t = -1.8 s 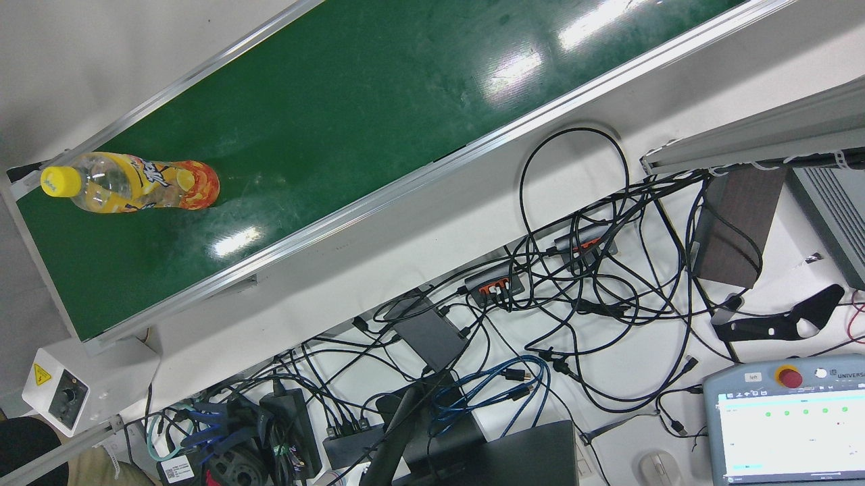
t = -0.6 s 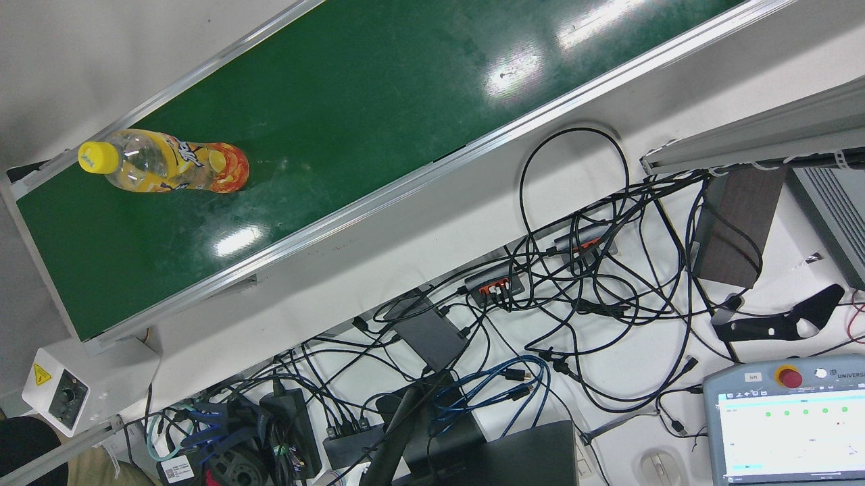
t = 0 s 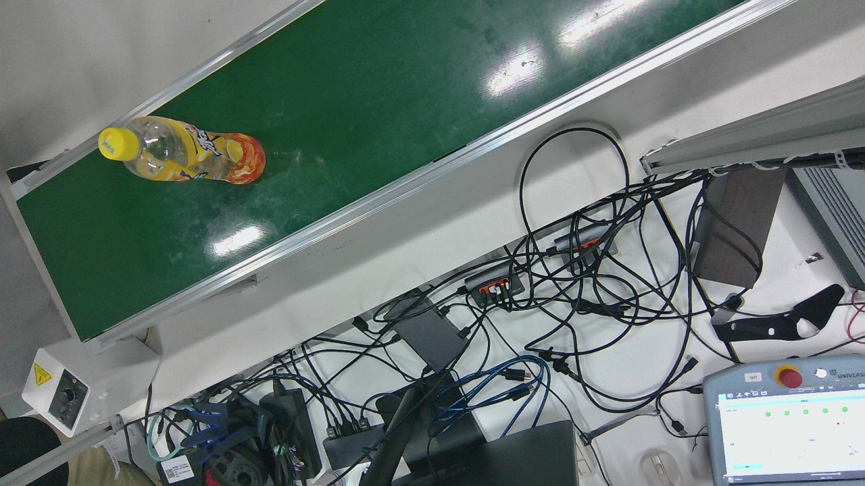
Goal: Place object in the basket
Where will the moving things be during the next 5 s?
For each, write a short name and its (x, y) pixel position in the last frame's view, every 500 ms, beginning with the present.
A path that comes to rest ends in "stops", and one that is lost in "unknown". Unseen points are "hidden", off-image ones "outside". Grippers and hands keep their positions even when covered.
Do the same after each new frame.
plastic bottle with yellow cap: (184, 151) (199, 142) (214, 132) (230, 123) (247, 112) (264, 102) (281, 91) (299, 81) (318, 70) (336, 60) (355, 50)

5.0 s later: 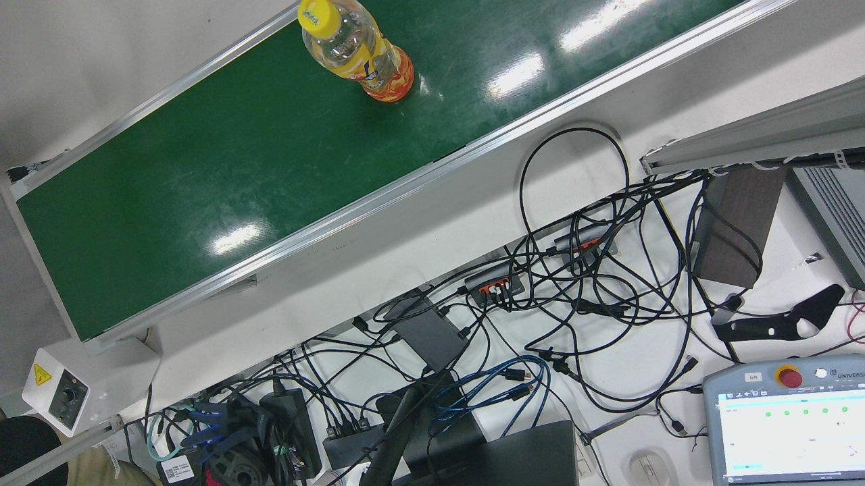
plastic bottle with yellow cap: (357, 49) (376, 39) (395, 29) (416, 19) (438, 10) (460, 5) (483, 3) (503, 2) (523, 1) (541, 1) (556, 0)

